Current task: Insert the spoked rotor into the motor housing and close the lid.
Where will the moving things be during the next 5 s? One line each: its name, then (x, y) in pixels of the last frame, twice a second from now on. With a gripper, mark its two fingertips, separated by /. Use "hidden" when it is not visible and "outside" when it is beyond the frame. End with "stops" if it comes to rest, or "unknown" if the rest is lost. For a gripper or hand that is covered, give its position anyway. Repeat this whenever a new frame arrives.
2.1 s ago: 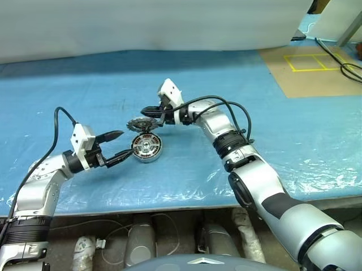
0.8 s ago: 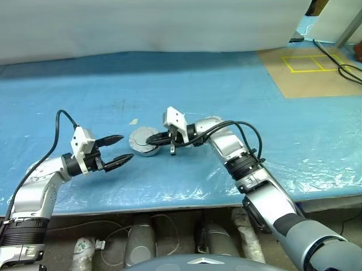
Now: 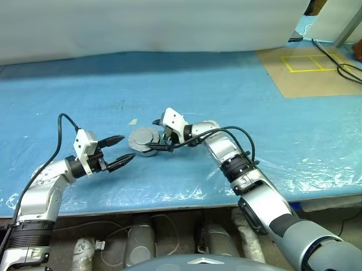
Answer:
round grey lid: (144, 139) (143, 140) (143, 139) (144, 139) (146, 141) (147, 142) (148, 143) (150, 141) (152, 138) (154, 135) (154, 130)
round metal motor housing: (145, 142) (144, 142) (145, 142) (146, 142) (147, 144) (148, 145) (149, 147) (151, 144) (153, 141) (154, 138) (153, 133)
left gripper: (125, 137)/(136, 154) (125, 137)/(135, 154) (124, 136)/(135, 154) (124, 138)/(135, 156) (125, 142)/(135, 159) (125, 143)/(136, 161) (127, 143)/(137, 161) (129, 142)/(139, 161) (131, 141)/(141, 160) (133, 140)/(142, 159) (135, 140)/(144, 158)
right gripper: (152, 123)/(145, 145) (145, 125)/(138, 148) (144, 127)/(138, 147) (144, 127)/(140, 146) (146, 129)/(141, 147) (147, 130)/(143, 148) (148, 132)/(144, 148) (151, 130)/(146, 145) (154, 127)/(147, 142) (157, 124)/(149, 139) (158, 120)/(150, 134)

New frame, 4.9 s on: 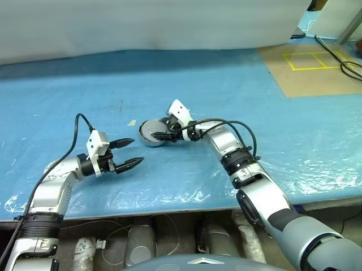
right gripper: (158, 120)/(150, 134) (157, 120)/(148, 133) (150, 120)/(141, 134) (150, 120)/(142, 135) (150, 121)/(143, 136) (152, 121)/(144, 135) (153, 121)/(145, 135) (153, 123)/(147, 138) (155, 123)/(147, 137) (154, 124)/(147, 137) (154, 121)/(145, 133)

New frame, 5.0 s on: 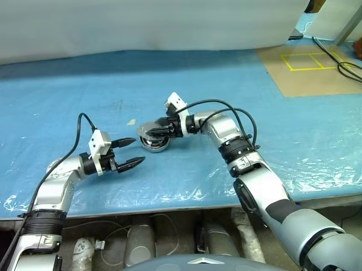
round grey lid: (152, 130) (156, 130) (156, 139) (158, 139) (158, 138) (160, 136) (162, 133) (164, 130) (166, 135) (168, 143) (166, 142)
round metal motor housing: (155, 138) (157, 137) (158, 143) (159, 141) (158, 140) (160, 138) (162, 135) (164, 133) (166, 138) (169, 146) (167, 145)
left gripper: (136, 139)/(145, 158) (137, 139)/(146, 158) (137, 139)/(147, 158) (137, 139)/(147, 158) (139, 139)/(147, 158) (140, 138)/(149, 156) (140, 137)/(149, 155) (141, 136)/(150, 154) (142, 134)/(152, 151) (145, 134)/(154, 151) (152, 136)/(157, 144)
right gripper: (154, 121)/(145, 133) (158, 121)/(148, 132) (158, 128)/(152, 143) (159, 127)/(153, 144) (159, 127)/(152, 143) (161, 125)/(153, 140) (163, 123)/(155, 137) (165, 121)/(156, 134) (167, 125)/(160, 140) (169, 132)/(163, 148) (167, 131)/(160, 148)

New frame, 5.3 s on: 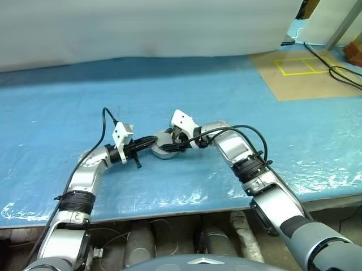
right gripper: (165, 131)/(158, 147) (165, 130)/(158, 145) (166, 128)/(158, 144) (166, 128)/(159, 145) (168, 125)/(160, 142) (169, 119)/(159, 138) (174, 126)/(170, 131) (173, 135)/(174, 138) (173, 137)/(175, 141) (172, 136)/(175, 140) (173, 134)/(175, 138)

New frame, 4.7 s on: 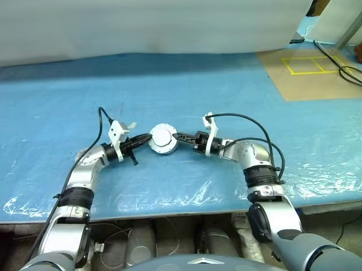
round grey lid: (163, 138) (164, 137) (167, 132) (168, 118) (167, 99) (164, 91) (163, 89) (160, 95) (158, 98) (161, 99) (163, 100)
round metal motor housing: (164, 141) (165, 140) (167, 134) (169, 120) (167, 102) (165, 95) (164, 93) (161, 99) (159, 101) (162, 102) (164, 102)
left gripper: (152, 134)/(153, 137) (153, 130)/(154, 132) (149, 123)/(150, 125) (143, 113)/(143, 115) (146, 109)/(146, 113) (150, 103)/(151, 112) (155, 104)/(158, 112) (155, 102)/(157, 111) (152, 97)/(155, 107) (161, 94)/(162, 104) (163, 94)/(163, 104)
right gripper: (172, 134)/(174, 139) (173, 133)/(175, 138) (176, 126)/(178, 132) (179, 113)/(180, 120) (179, 95)/(180, 103) (178, 87)/(179, 97) (177, 85)/(179, 95) (173, 90)/(175, 99) (171, 91)/(173, 100) (173, 92)/(175, 101) (175, 92)/(176, 102)

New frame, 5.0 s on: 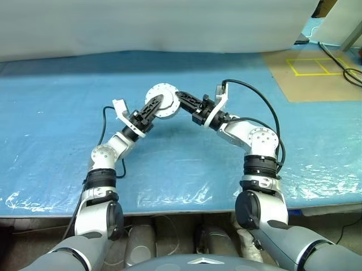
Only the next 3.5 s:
round grey lid: (163, 100) (163, 99) (156, 89) (116, 95) (84, 105) (83, 111) (82, 112) (80, 113)
round metal motor housing: (164, 102) (163, 102) (156, 91) (117, 97) (85, 109) (84, 114) (83, 116) (81, 117)
left gripper: (163, 94)/(163, 104) (162, 94)/(163, 103) (154, 81)/(154, 92) (114, 88)/(117, 98) (82, 98)/(85, 108) (77, 100)/(79, 115) (54, 98)/(58, 110) (119, 101)/(133, 104)
right gripper: (175, 92)/(176, 102) (174, 91)/(176, 101) (169, 93)/(171, 102) (167, 94)/(170, 102) (163, 96)/(167, 105) (165, 96)/(168, 105) (177, 97)/(178, 104) (215, 111)/(205, 109)

